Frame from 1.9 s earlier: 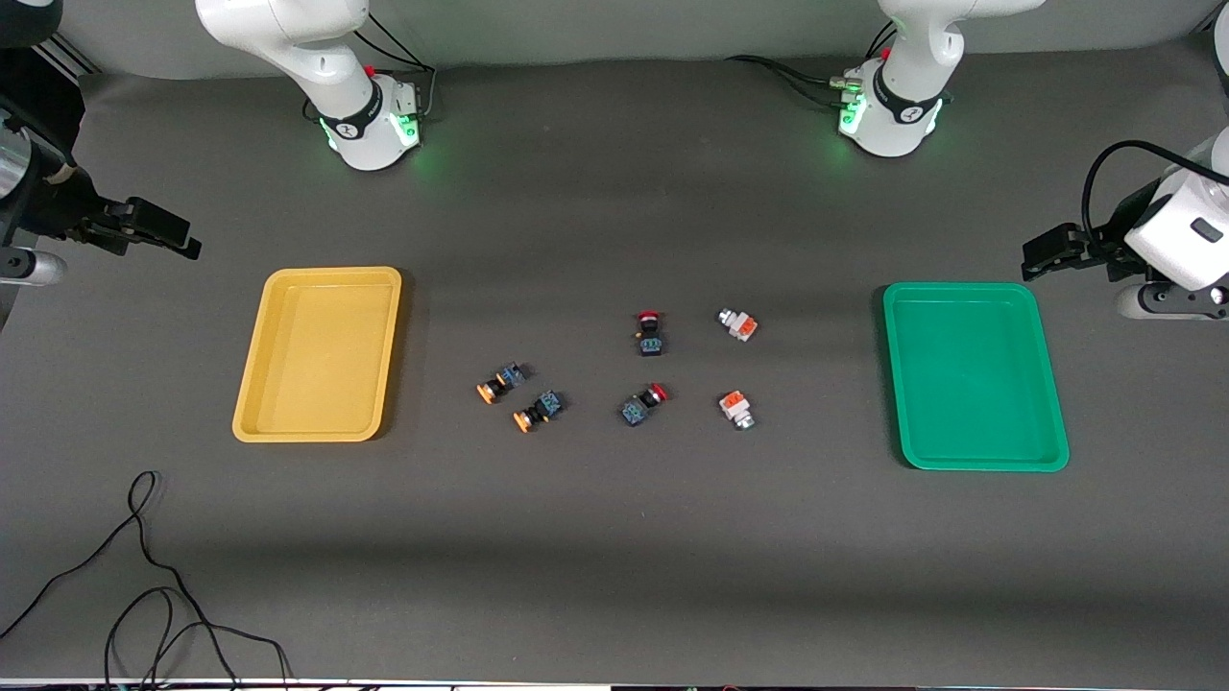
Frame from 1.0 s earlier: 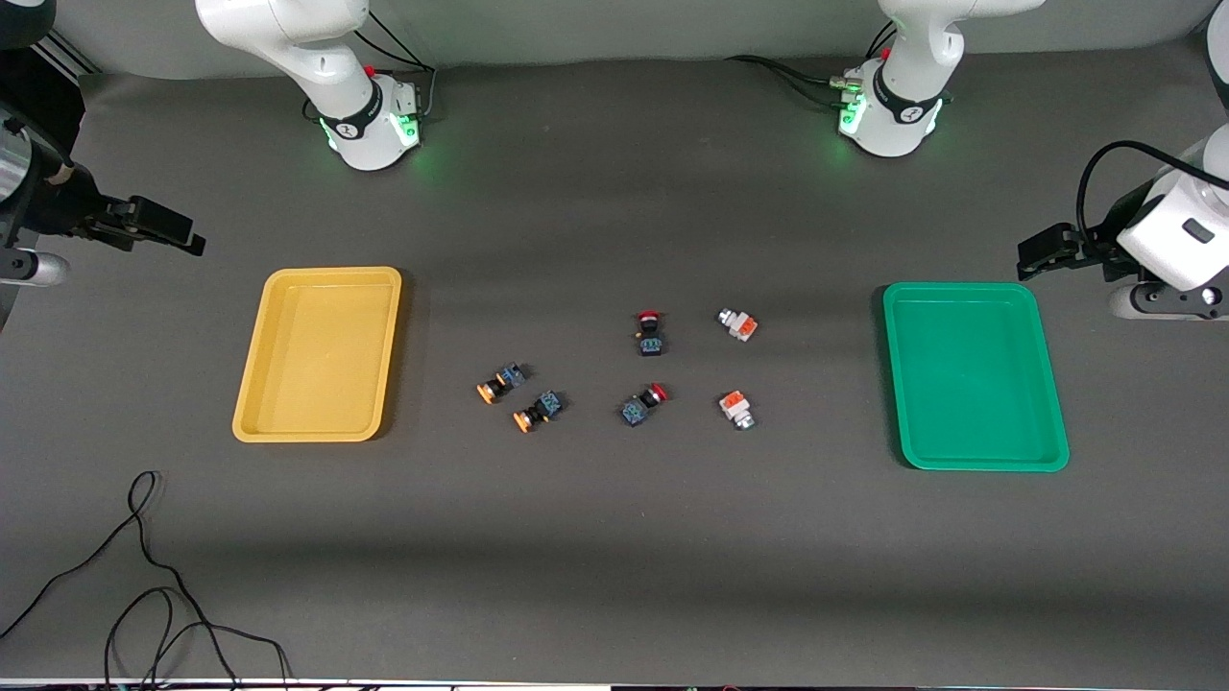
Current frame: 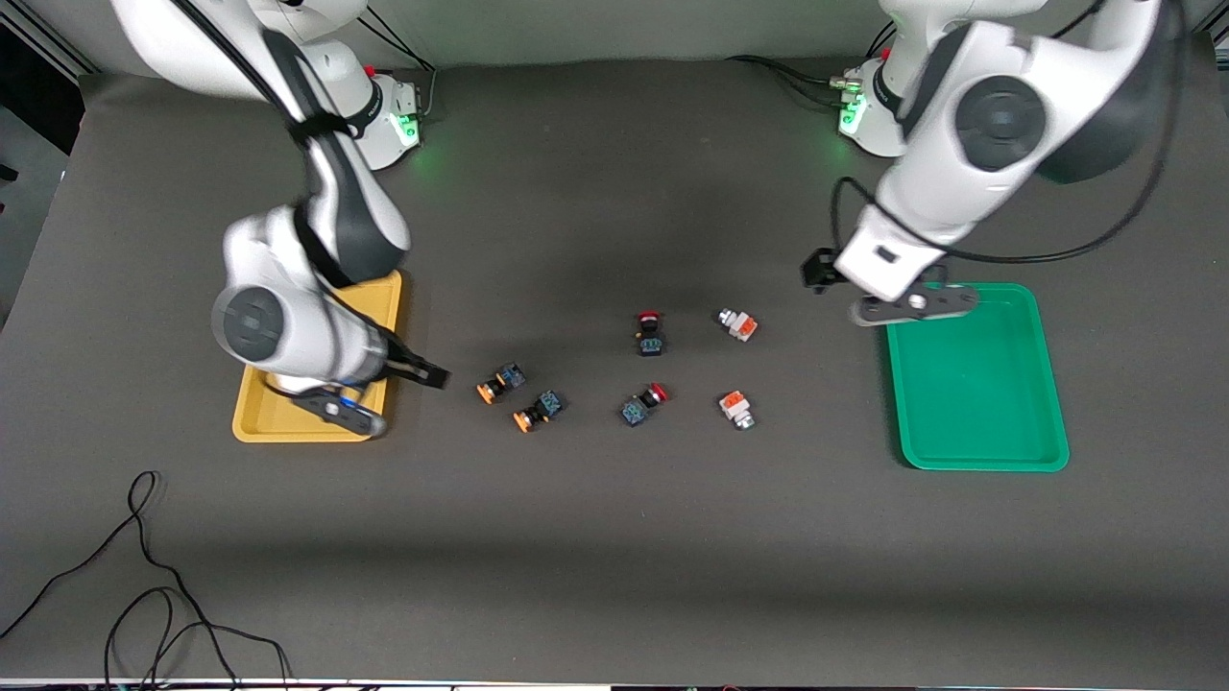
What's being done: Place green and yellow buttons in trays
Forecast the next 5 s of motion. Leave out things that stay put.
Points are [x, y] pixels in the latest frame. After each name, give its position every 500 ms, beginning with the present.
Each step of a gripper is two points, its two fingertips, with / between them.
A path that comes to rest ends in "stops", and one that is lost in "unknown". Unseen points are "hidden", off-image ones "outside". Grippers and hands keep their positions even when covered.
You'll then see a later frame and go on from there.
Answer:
yellow-capped black button: [501, 384] [501, 384] [501, 384] [485, 380] [418, 363] [234, 304] [231, 349] [254, 365] [278, 387] [288, 397] [288, 397]
white and orange button: [737, 324] [737, 324] [737, 324] [737, 324] [737, 324] [736, 328] [739, 346] [855, 339] [969, 350] [989, 369] [948, 387]
robot's left gripper: [820, 288]/[887, 280] [742, 292]/[798, 267] [722, 319]/[766, 285] [723, 332]/[759, 300] [722, 337]/[756, 307] [733, 333]/[748, 320] [746, 351]/[764, 336] [839, 341]/[864, 330] [994, 353]/[1021, 347] [953, 383]/[976, 379] [935, 390]/[956, 387]
robot's right gripper: [390, 354]/[440, 375] [452, 377]/[490, 407] [473, 373]/[504, 402] [489, 385]/[500, 397] [418, 369]/[430, 382] [216, 307]/[231, 316] [221, 360]/[236, 367] [243, 376]/[257, 382] [245, 380]/[271, 391] [209, 379]/[252, 393] [119, 337]/[169, 347]

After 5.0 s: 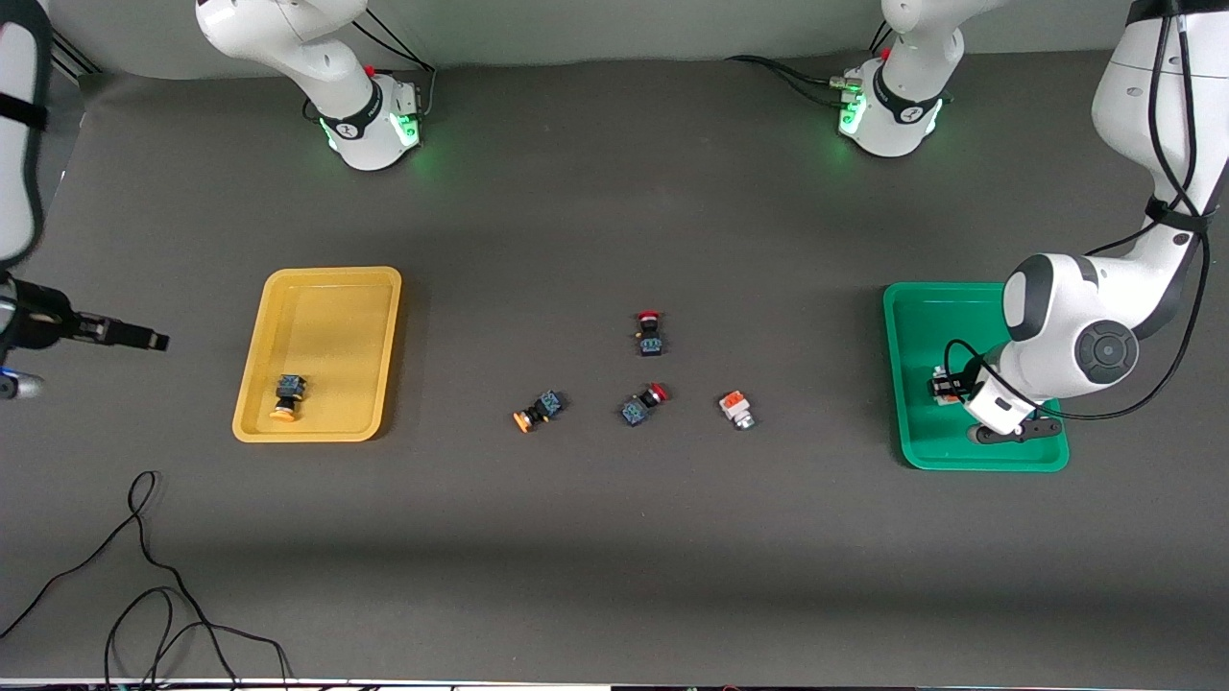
yellow-capped black button: [538, 411] [538, 411] [538, 411] [538, 411] [538, 411] [533, 412] [481, 411] [348, 369] [214, 326] [274, 355] [329, 380]
white and orange button: [735, 409] [735, 409] [735, 409] [735, 409] [735, 409] hidden [738, 416] [824, 396] [910, 375] [1030, 384] [1024, 377]
robot's left gripper: [935, 390]/[957, 387] [971, 391]/[1028, 382] [926, 404]/[988, 393] [781, 400]/[834, 374] [723, 408]/[768, 378] [717, 427]/[758, 399] [725, 420]/[743, 407] [744, 411]/[765, 398] [881, 376]/[908, 368] [1037, 379]/[1065, 377] [1004, 377]/[1027, 377]
robot's right gripper: [115, 335]/[166, 344] [162, 291]/[217, 307] [325, 328]/[378, 349] [446, 401]/[488, 430] [514, 403]/[551, 433] [531, 406]/[553, 423] [476, 414]/[496, 427] [335, 384]/[360, 397] [199, 327]/[225, 334] [268, 361]/[290, 365] [324, 383]/[345, 386]

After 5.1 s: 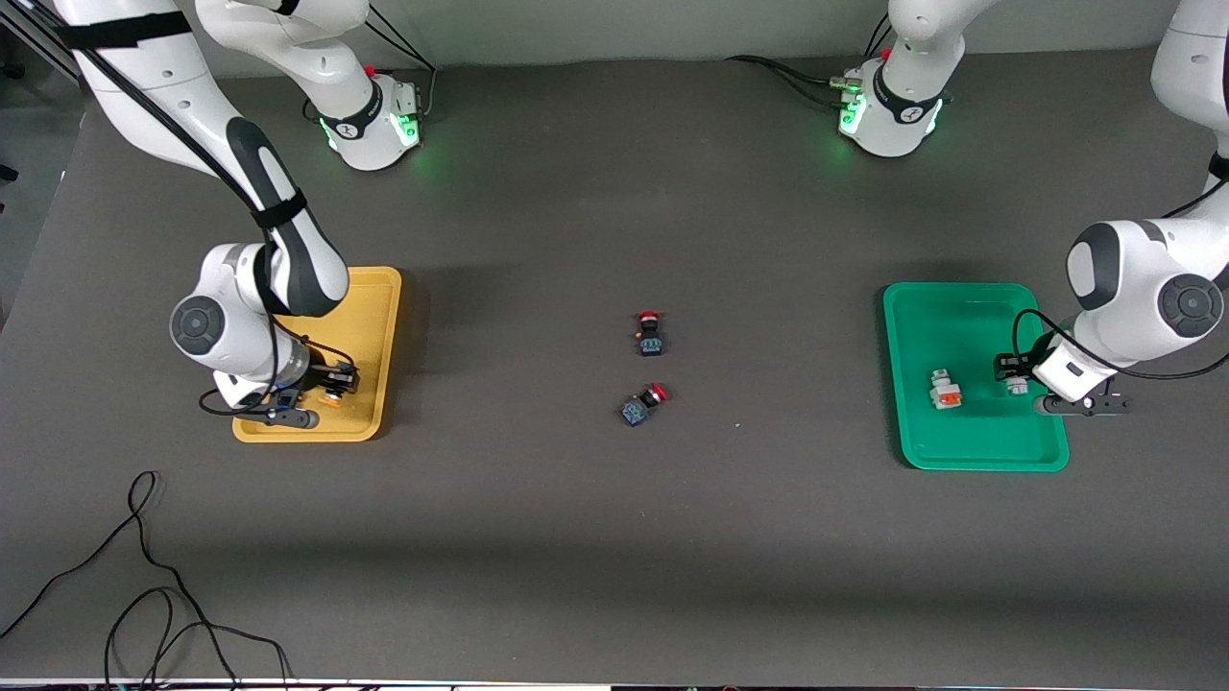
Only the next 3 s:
robot's left gripper: [1000, 376]/[1023, 375] [1007, 374]/[1059, 373] [1089, 358]/[1159, 356] [1101, 316]/[1179, 316] [1038, 284]/[1118, 288] [1010, 266]/[1090, 271] [1014, 261]/[1094, 265]
robot's right gripper: [331, 385]/[352, 388] [296, 386]/[343, 393] [178, 330]/[234, 341] [139, 306]/[198, 316] [150, 283]/[213, 288] [132, 278]/[196, 283] [130, 270]/[194, 274]

